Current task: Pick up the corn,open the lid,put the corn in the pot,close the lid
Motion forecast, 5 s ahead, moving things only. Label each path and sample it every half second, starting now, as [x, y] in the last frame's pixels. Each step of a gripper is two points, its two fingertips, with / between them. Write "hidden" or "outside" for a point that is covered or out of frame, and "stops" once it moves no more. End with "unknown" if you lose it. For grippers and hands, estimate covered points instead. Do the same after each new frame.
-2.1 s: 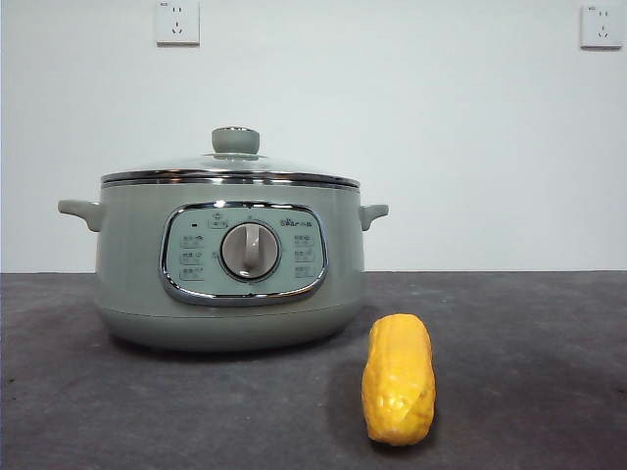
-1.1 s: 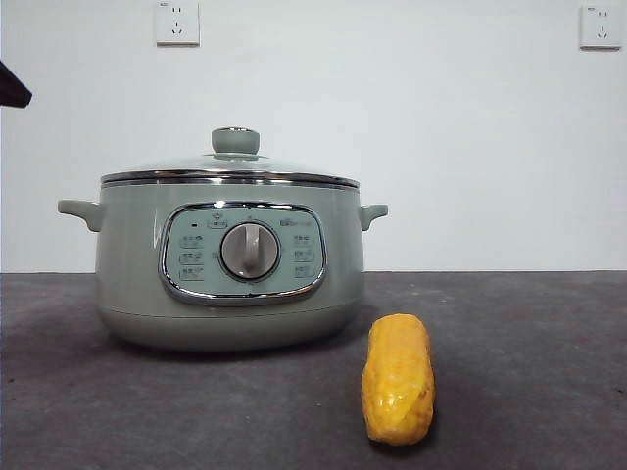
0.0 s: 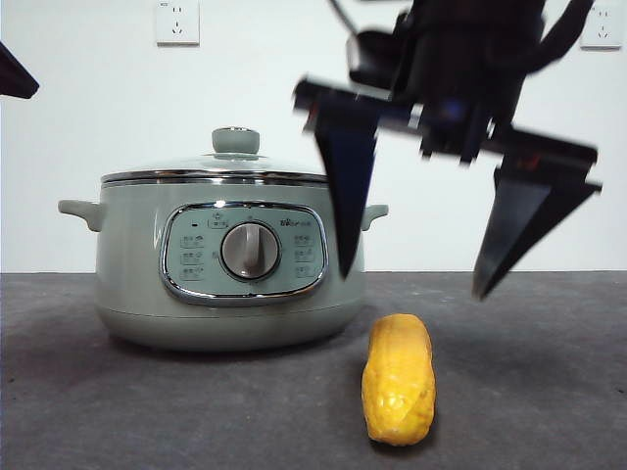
yellow corn cob: [399, 380] [399, 380] [442, 311] [560, 124] [600, 20] [597, 19] [586, 15] [585, 15] [459, 30] [286, 88] [258, 164]
glass lid with green knob: [231, 164] [231, 164] [231, 164] [231, 164] [231, 164] [231, 164] [231, 164] [231, 164] [170, 99] [73, 54] [60, 53]
left gripper: [35, 91]/[0, 61] [28, 101]/[0, 69] [48, 97]/[26, 52] [105, 82]/[96, 1] [186, 82]/[245, 56] [204, 140]/[267, 128] [212, 151]/[263, 141] [217, 151]/[255, 148] [154, 73]/[191, 70] [57, 29]/[95, 27] [43, 28]/[82, 25]
right gripper: [345, 277]/[478, 298] [320, 366]/[468, 371] [401, 320]/[482, 316] [534, 141]/[557, 129] [622, 8]/[625, 4] [617, 7]/[625, 3] [600, 6]/[614, 2] [598, 6]/[611, 2] [420, 31]/[460, 23] [259, 94]/[312, 87] [230, 184]/[275, 184]

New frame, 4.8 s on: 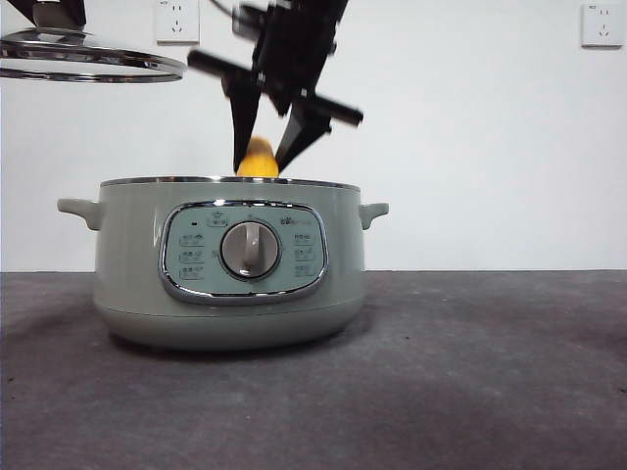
glass lid with green knob: [61, 53] [60, 53] [62, 51] [100, 68] [195, 122] [213, 150] [229, 163] [233, 165] stops
left gripper: [43, 28]/[81, 25] [44, 28]/[82, 25] [47, 27]/[85, 24] [77, 39]/[121, 38] [172, 91]/[218, 89] [197, 125]/[239, 124] [214, 147]/[253, 143] [218, 151]/[257, 146] [222, 153]/[259, 149] [219, 153]/[284, 146] outside
right gripper: [236, 172]/[276, 172] [219, 203]/[273, 204] [190, 213]/[284, 219] outside outside outside outside outside outside outside outside

